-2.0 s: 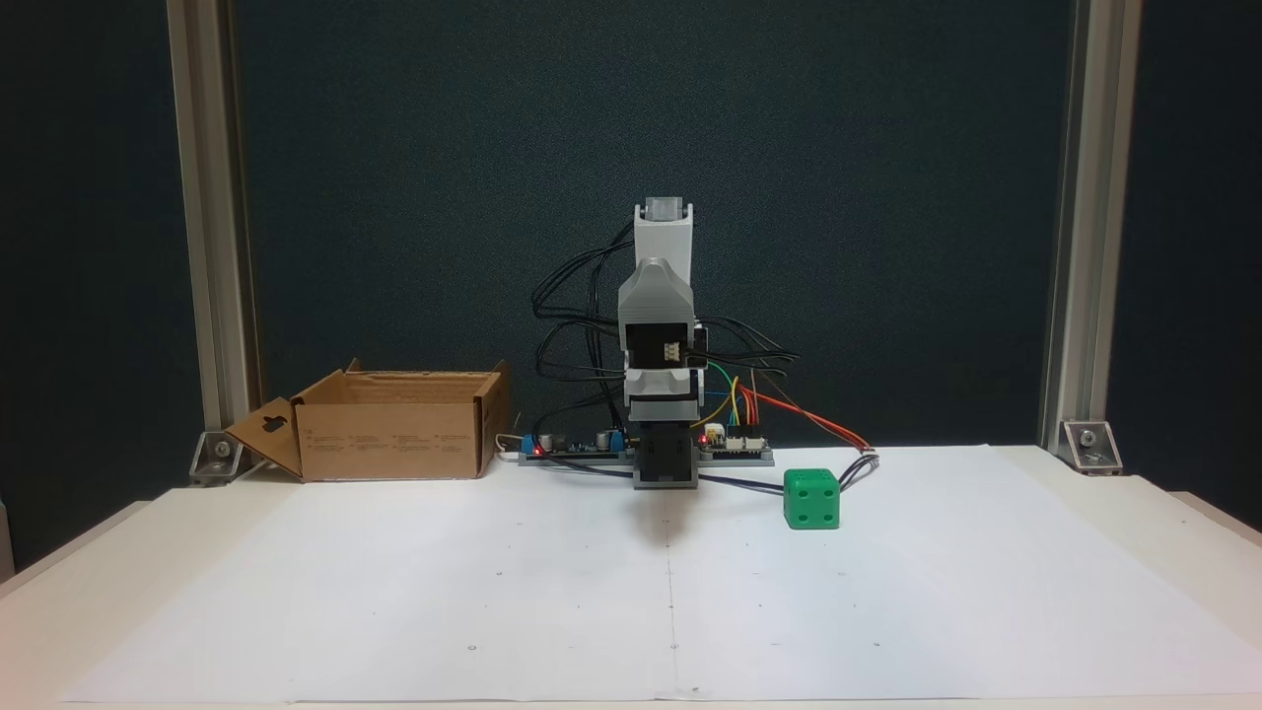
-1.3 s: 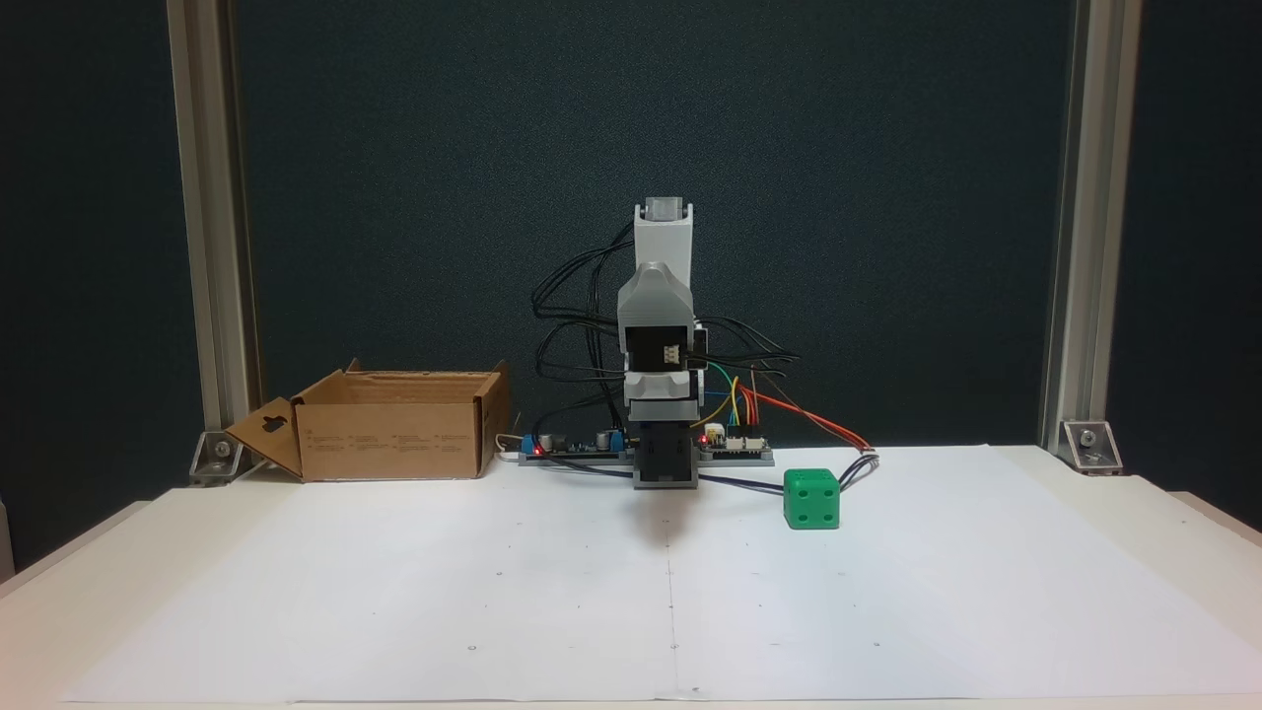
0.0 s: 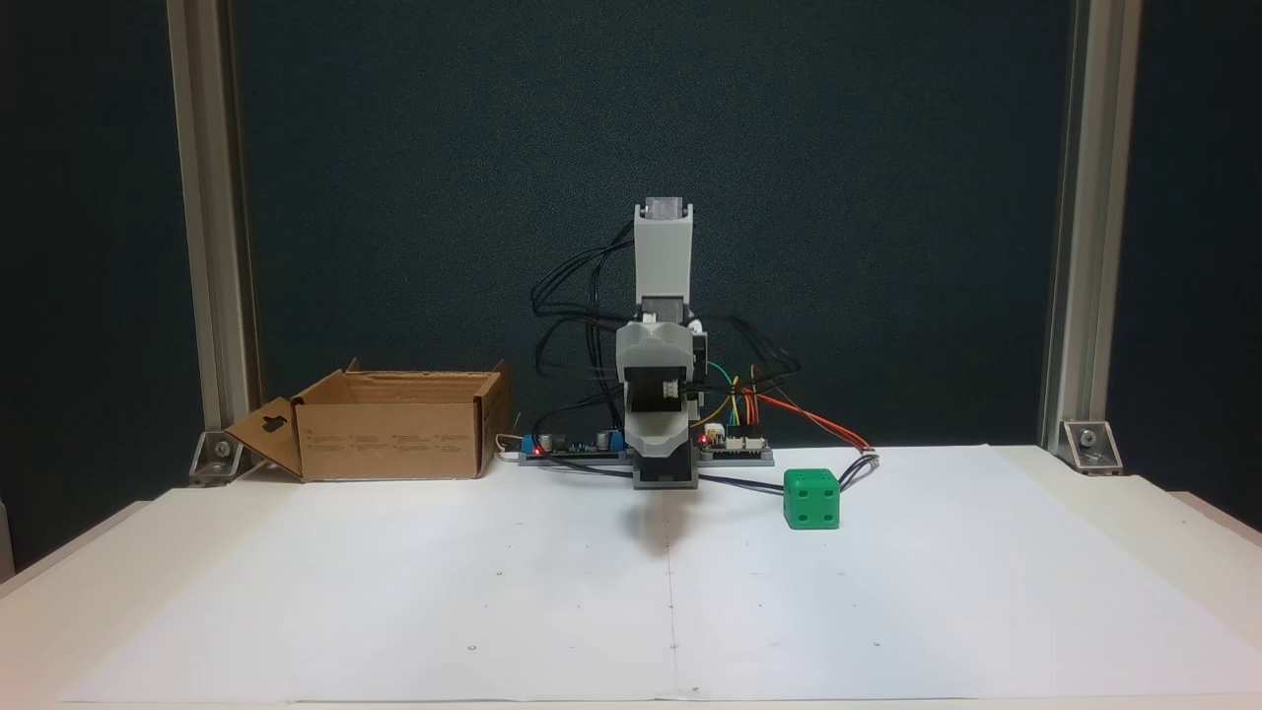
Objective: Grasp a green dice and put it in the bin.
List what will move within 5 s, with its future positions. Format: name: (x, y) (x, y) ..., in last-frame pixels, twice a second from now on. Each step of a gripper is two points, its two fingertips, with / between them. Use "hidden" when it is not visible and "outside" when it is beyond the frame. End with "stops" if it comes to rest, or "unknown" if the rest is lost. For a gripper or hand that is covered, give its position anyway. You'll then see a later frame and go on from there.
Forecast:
robot gripper: (651, 331)/(657, 452) (708, 307)/(708, 406) (733, 329)/(729, 394) (749, 363)/(743, 390) (765, 396)/(757, 387) (787, 399)/(772, 389) (808, 402)/(786, 392) (804, 409)/(793, 399) (813, 426)/(800, 414) (828, 442)/(812, 430) (820, 461)/(807, 446)

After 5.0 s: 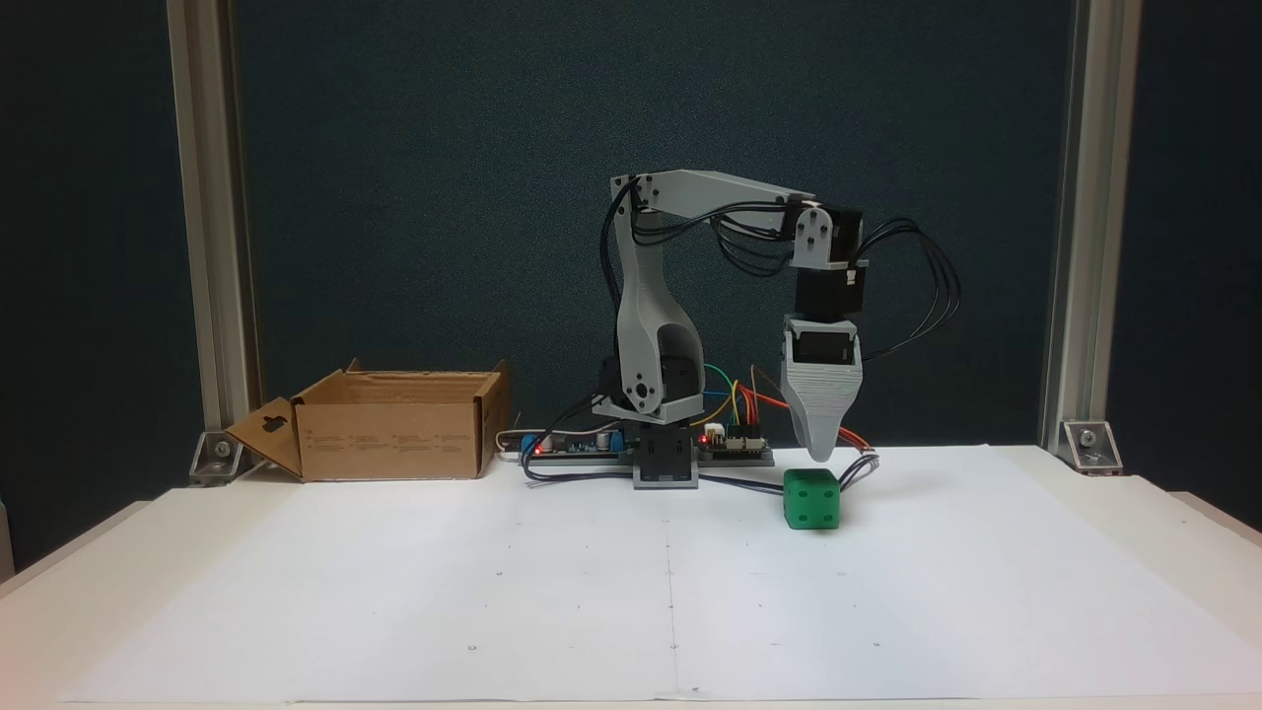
robot gripper: (820, 461)/(807, 446) (814, 465)/(803, 450) (815, 476)/(803, 458) (814, 489)/(803, 469) (813, 490)/(802, 470) (810, 495)/(800, 475) (816, 503)/(805, 483) (805, 513)/(796, 491) (805, 519)/(796, 497) stops

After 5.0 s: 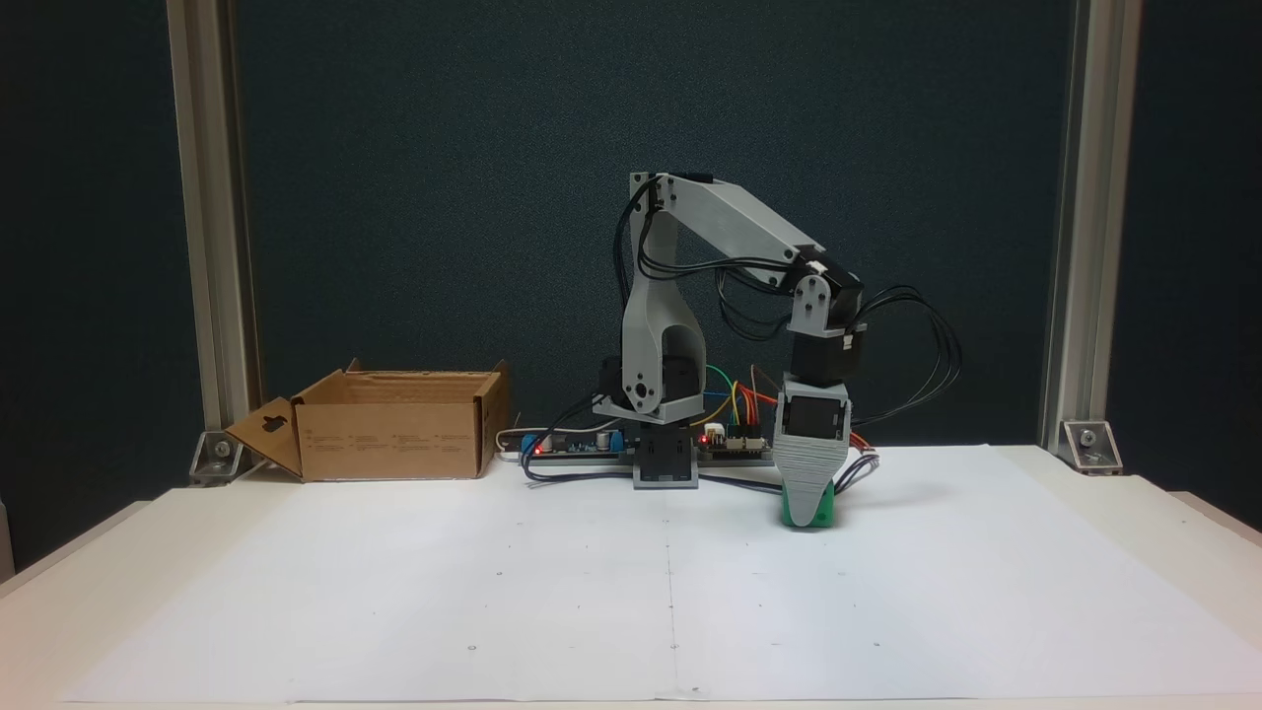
green dice: (807, 499) (777, 416) (636, 352) (465, 326) (406, 340) hidden hidden hidden hidden hidden hidden
robot gripper: (801, 527)/(799, 505) (757, 442)/(785, 432) (603, 376)/(657, 366) (430, 341)/(492, 343) (377, 352)/(434, 355) (344, 366)/(419, 374) (274, 275)/(347, 326) (310, 152)/(381, 251) (544, 220)/(575, 312) (662, 251)/(671, 361) (666, 261)/(672, 384)

